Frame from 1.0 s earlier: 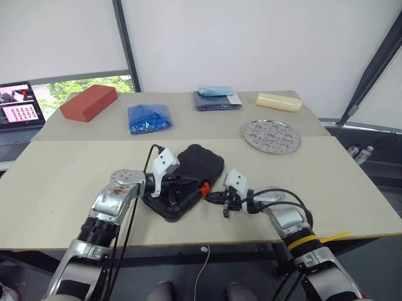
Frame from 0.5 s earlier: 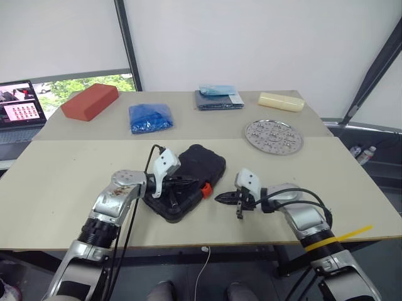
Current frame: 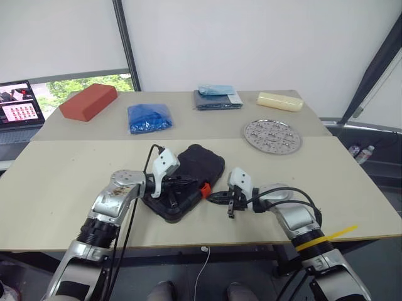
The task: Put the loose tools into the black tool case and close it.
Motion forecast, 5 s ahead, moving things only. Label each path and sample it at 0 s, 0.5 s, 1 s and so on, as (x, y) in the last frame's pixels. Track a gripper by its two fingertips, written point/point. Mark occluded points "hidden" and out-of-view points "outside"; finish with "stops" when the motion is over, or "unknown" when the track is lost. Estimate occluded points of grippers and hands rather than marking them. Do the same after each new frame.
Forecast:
black tool case with orange latch: (184, 183) (182, 183) (178, 182) (177, 182) (180, 183) (179, 183) (180, 182) (180, 182) (180, 182) (179, 182) (175, 182)
right gripper: (205, 199)/(206, 197) (203, 199)/(204, 198) (200, 198)/(201, 196) (195, 200)/(195, 198) (201, 196)/(202, 194) (201, 198)/(202, 196) (203, 198)/(203, 196) (204, 194)/(205, 191) (202, 198)/(202, 196) (202, 198)/(202, 196) (197, 196)/(198, 195)

